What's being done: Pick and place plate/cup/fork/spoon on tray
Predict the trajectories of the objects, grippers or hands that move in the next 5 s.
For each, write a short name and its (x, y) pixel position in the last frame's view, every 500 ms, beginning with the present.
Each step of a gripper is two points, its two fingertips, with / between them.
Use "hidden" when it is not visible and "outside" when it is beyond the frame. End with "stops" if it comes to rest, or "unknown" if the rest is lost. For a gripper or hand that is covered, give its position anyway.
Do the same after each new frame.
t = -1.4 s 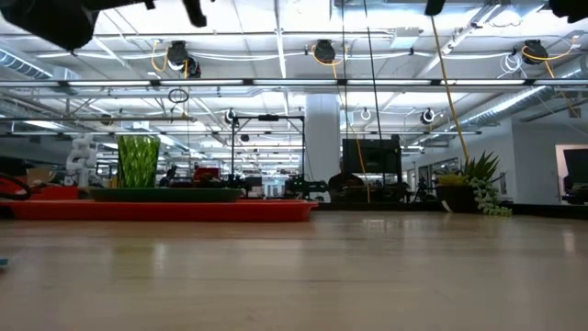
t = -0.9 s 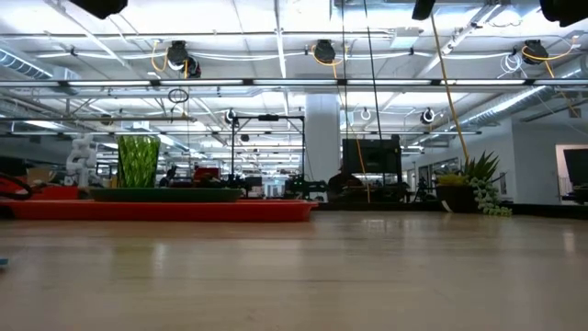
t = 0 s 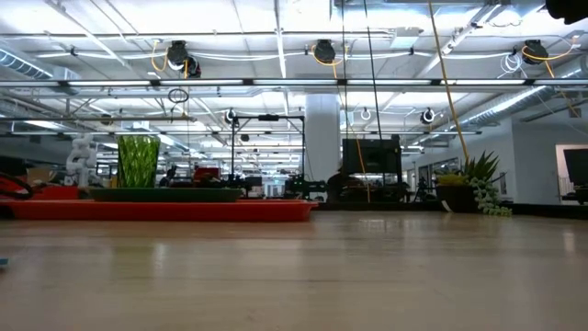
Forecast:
iridescent blue metal fork: hidden hidden hidden hidden hidden hidden hidden hidden (346, 1) (342, 28) (319, 34)
robot's left gripper: outside outside outside outside outside outside outside outside outside outside (268, 9)/(273, 4)
robot's right gripper: outside outside outside outside outside outside outside outside outside (345, 9)/(345, 9) (320, 17)/(320, 18)

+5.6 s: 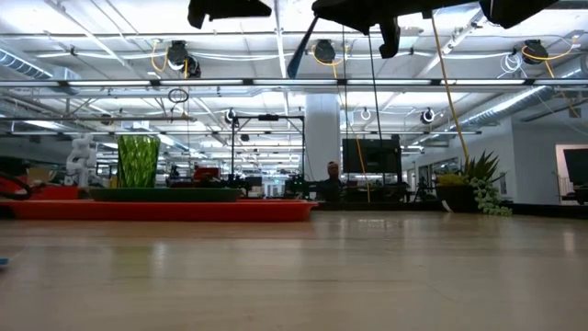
iridescent blue metal fork: (311, 29) (307, 31) (306, 33) (287, 14) (274, 1) (274, 1) (274, 1) (274, 2) (273, 0) (281, 0) hidden
robot's left gripper: (272, 14)/outside (294, 50)/(309, 37) (308, 44)/(309, 43) (297, 16)/(297, 16) outside outside outside outside outside outside outside
robot's right gripper: (315, 12)/(315, 12) (312, 13)/(312, 14) (312, 13)/(312, 14) outside/(315, 5) outside/(305, 22) outside/(297, 19) outside/(282, 21) (278, 1)/(282, 23) (279, 9)/(280, 15) outside/(281, 7) (279, 2)/(279, 8)

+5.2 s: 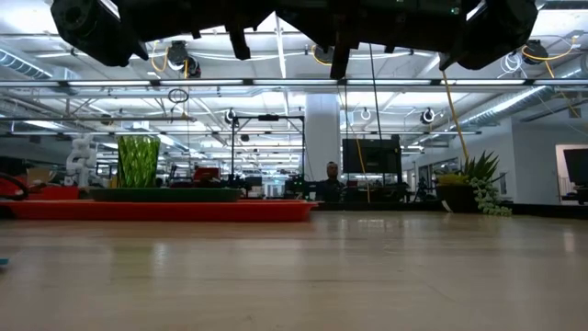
iridescent blue metal fork: hidden hidden hidden (289, 2) hidden (289, 19) (275, 64) (246, 110) (258, 137) (275, 150) (277, 148)
robot's left gripper: outside outside outside outside outside (279, 22)/(282, 2) outside (235, 2)/outside (232, 15)/(234, 2) (247, 60)/(253, 53) (266, 120)/(276, 110)
robot's right gripper: (278, 3)/(279, 9) (277, 5)/(278, 22) (276, 13)/(277, 29) (284, 15)/(284, 22) (284, 21)/(284, 21) (284, 33)/(284, 33) (276, 104)/(276, 104) (245, 133)/(245, 133) (256, 143)/(256, 143) (277, 160)/(277, 160) (278, 164)/(278, 164)

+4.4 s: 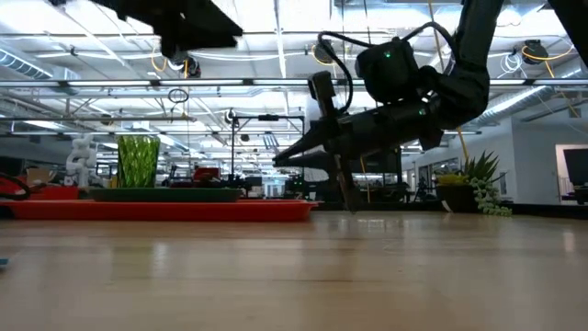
iridescent blue metal fork: (275, 150) (277, 148) (279, 147) (282, 146) (287, 146) (289, 148) (290, 149) (282, 143) (286, 134) (294, 116) (303, 98)
robot's left gripper: (239, 45)/(244, 36) (264, 110)/(274, 100) (263, 133)/(274, 122) (281, 136)/(294, 127) (280, 142)/(293, 133) (280, 143)/(292, 134) (298, 152)/(302, 150) (293, 148)/(293, 147) (301, 133)/(302, 132) (318, 100)/(318, 100) (321, 91)/(321, 90)
robot's right gripper: (278, 163)/(278, 163) (278, 163)/(278, 163) (278, 164)/(278, 165) (288, 171)/(288, 171) (287, 171)/(287, 171) (287, 171)/(287, 172) (289, 175)/(289, 175) (286, 168)/(289, 178) (304, 153)/(306, 169) (300, 142)/(307, 162) (302, 140)/(303, 143)

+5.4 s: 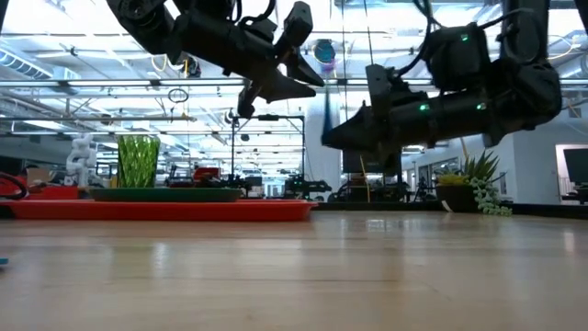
iridescent blue metal fork: (327, 95) (338, 75) (342, 68) (340, 70) (327, 67) (307, 62) (290, 68) (285, 119) (281, 169) (271, 175) (265, 180)
robot's left gripper: (316, 90)/(323, 82) (321, 69)/(332, 61) (329, 69)/(343, 65) (334, 63)/(344, 59) (339, 62)/(340, 61) (314, 51)/(315, 51) (291, 40)/(292, 40) (284, 115)/(285, 115) (285, 167)/(286, 167) (273, 173)/(275, 172) (267, 178)/(269, 178)
robot's right gripper: (323, 141)/(323, 141) (345, 127)/(345, 127) (355, 130)/(355, 130) (357, 129)/(357, 129) (357, 129)/(357, 129) (349, 115)/(353, 113) (371, 107)/(371, 104) (385, 102)/(385, 99) (386, 102)/(385, 100) (382, 90)/(380, 88) (381, 88)/(378, 83)

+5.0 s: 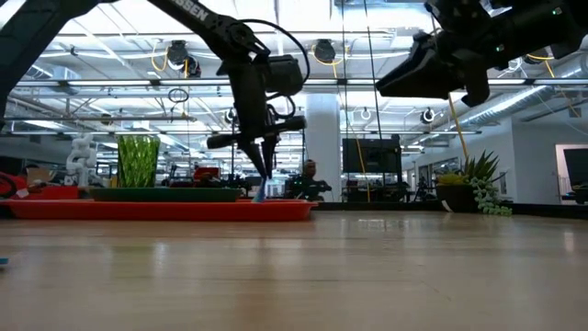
iridescent blue metal fork: (265, 180) (259, 185) (257, 191) (260, 199) (257, 202) stops
robot's left gripper: (267, 178)/(269, 178) (260, 185)/(262, 185) (258, 193)/(260, 193) (262, 203)/(264, 203) (257, 207)/(259, 207) (254, 206)/(257, 206) (252, 206)/(258, 205) (275, 184)/(282, 183) (302, 139)/(309, 138) (269, 98)/(281, 93) (112, 108)/(137, 104)
robot's right gripper: (381, 88)/(378, 83) (378, 72)/(374, 68) (378, 72)/(374, 68) (378, 71)/(374, 68) (378, 72)/(374, 69) (379, 73)/(374, 70) (379, 73)/(374, 70) (379, 73)/(374, 70) (380, 78)/(376, 75) (393, 97)/(388, 92) (415, 83)/(405, 80)

